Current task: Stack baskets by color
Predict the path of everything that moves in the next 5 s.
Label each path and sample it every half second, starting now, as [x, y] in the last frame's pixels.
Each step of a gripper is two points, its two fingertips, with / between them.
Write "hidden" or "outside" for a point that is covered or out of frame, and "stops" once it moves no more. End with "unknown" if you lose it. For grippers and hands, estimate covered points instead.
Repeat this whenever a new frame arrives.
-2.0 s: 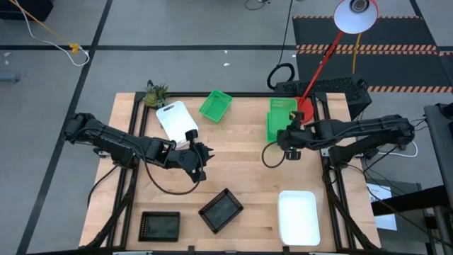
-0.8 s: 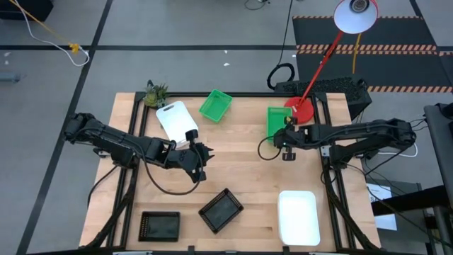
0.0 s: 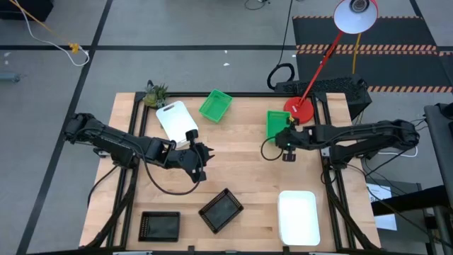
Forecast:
white plastic basket: [177, 124] [177, 124] [177, 124] [177, 124] [177, 124] [179, 125] [188, 125] [199, 137] [219, 160] [236, 168] [237, 167]
robot's left gripper: [214, 150]/[215, 154] [213, 142]/[214, 146] [196, 131]/[201, 139] [188, 130]/[192, 139] [180, 136]/[184, 144] [183, 144]/[183, 144] [189, 147]/[189, 148] [199, 161]/[199, 161] [218, 185]/[218, 185] [232, 192]/[232, 192] [234, 191]/[234, 191]
robot's right gripper: [279, 140]/[280, 135] [276, 151]/[277, 144] [277, 164]/[276, 157] [278, 167]/[278, 159] [279, 166]/[278, 159] [279, 166]/[278, 159] [279, 166]/[278, 159] [279, 165]/[278, 158] [274, 171]/[273, 163] [255, 174]/[255, 166] [244, 151]/[246, 142]

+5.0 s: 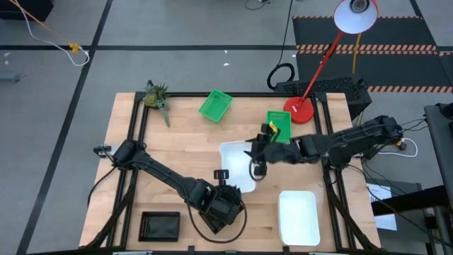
white plastic basket: [237, 167] [239, 167] [241, 166] [245, 168] [253, 172] [264, 176] [275, 183] [294, 205] [305, 221] [309, 225] [304, 222]
robot's left gripper: [234, 191]/[234, 191] [234, 191]/[234, 191] [235, 189]/[235, 189] [239, 190]/[239, 190] [240, 191]/[240, 191] [246, 189]/[246, 193] [260, 193]/[261, 211] [251, 197]/[251, 214] [244, 202]/[244, 212] stops
robot's right gripper: [244, 151]/[246, 142] [246, 140]/[248, 131] [249, 142]/[249, 139] [251, 144]/[251, 144] [254, 147]/[254, 144] [256, 148]/[256, 148] [275, 157]/[275, 157] [289, 174]/[289, 174] [301, 192]/[301, 192] stops

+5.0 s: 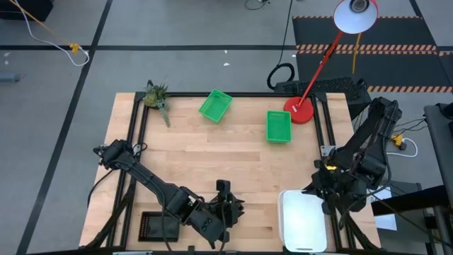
black plastic basket: [221, 210] [221, 210] [221, 210] [221, 210] [221, 210] [221, 210] [221, 210] [220, 208] [222, 208] [207, 213] [191, 218]
robot's left gripper: [244, 201]/[244, 211] [245, 201]/[245, 211] [245, 201]/[245, 211] [245, 201]/[245, 211] [242, 206]/[242, 216] [235, 215]/[236, 225] [233, 215]/[235, 224] [229, 215]/[230, 221] [225, 222]/[225, 223] [213, 222]/[213, 222] [198, 224]/[198, 224]
robot's right gripper: [303, 193]/[303, 193] [303, 192]/[303, 192] [302, 194]/[302, 194] [302, 196]/[301, 191] [299, 195]/[297, 187] [293, 193]/[291, 185] stops

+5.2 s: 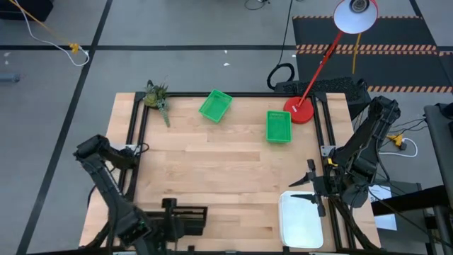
black plastic basket: [185, 220] [167, 220] [159, 222] [158, 223] [159, 225] [161, 225] stops
robot's left gripper: [187, 226]/[187, 226] [167, 228]/[167, 228] [157, 228]/[157, 228] [158, 233]/[158, 234] [161, 237]/[162, 243] [164, 237]/[164, 245] [173, 196]/[176, 202] [178, 205]/[178, 205] [183, 205]/[183, 205] [202, 163]/[202, 163] [214, 130]/[215, 136]
robot's right gripper: [292, 195]/[290, 187] [292, 195]/[290, 187] [292, 195]/[290, 187] [292, 195]/[290, 187] [292, 195]/[290, 187] [292, 195]/[290, 187] [288, 190]/[287, 182] [285, 178]/[284, 170] [279, 162]/[279, 154] [261, 151]/[262, 143] [260, 155]/[260, 148]

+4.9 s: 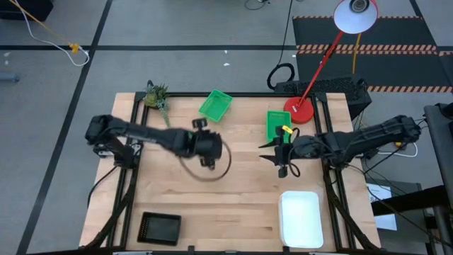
green plastic basket: [215, 106] [215, 106] [215, 106] [215, 106] [217, 106] [225, 108] [234, 112] [237, 112] [240, 114] [246, 112] [256, 107]
robot's left gripper: [212, 135]/[213, 140] [212, 117]/[212, 123] [213, 115]/[213, 124] [214, 117]/[214, 125] [216, 121]/[216, 122] [233, 128]/[233, 128] [235, 130]/[235, 130] [237, 129]/[237, 130] [239, 132]/[239, 132] [244, 132]/[241, 135] [249, 132]/[247, 142]
robot's right gripper: [259, 155]/[259, 148] [266, 153]/[266, 145] [269, 146]/[269, 139] [269, 144]/[269, 136] [268, 142]/[268, 135] [261, 117]/[264, 111] [249, 119]/[252, 112] [252, 106]/[257, 98] [254, 102]/[254, 101] [254, 102]/[255, 101] [262, 97]/[262, 97]

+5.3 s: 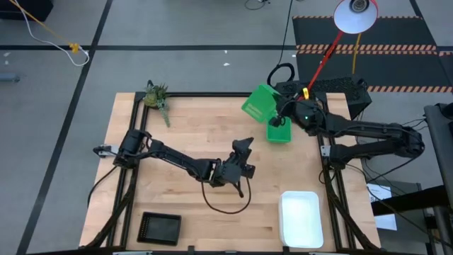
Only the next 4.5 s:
green plastic basket: [262, 103] [268, 108] [271, 115] [276, 115] [280, 119] [280, 122] [280, 123] stops
robot's left gripper: [253, 138]/[251, 149] [250, 140]/[251, 154] [244, 137]/[245, 154] [243, 138]/[244, 155] [244, 141]/[245, 158] [248, 144]/[248, 163] [248, 142]/[248, 160] [248, 142]/[248, 160] stops
robot's right gripper: [273, 93]/[273, 93] [279, 97]/[279, 96] [279, 97]/[279, 97] [282, 97]/[282, 97] [286, 103]/[286, 103] [285, 104]/[285, 104] [284, 107]/[284, 106] [284, 110]/[285, 105] [285, 105]/[286, 103] [282, 107]/[282, 106]

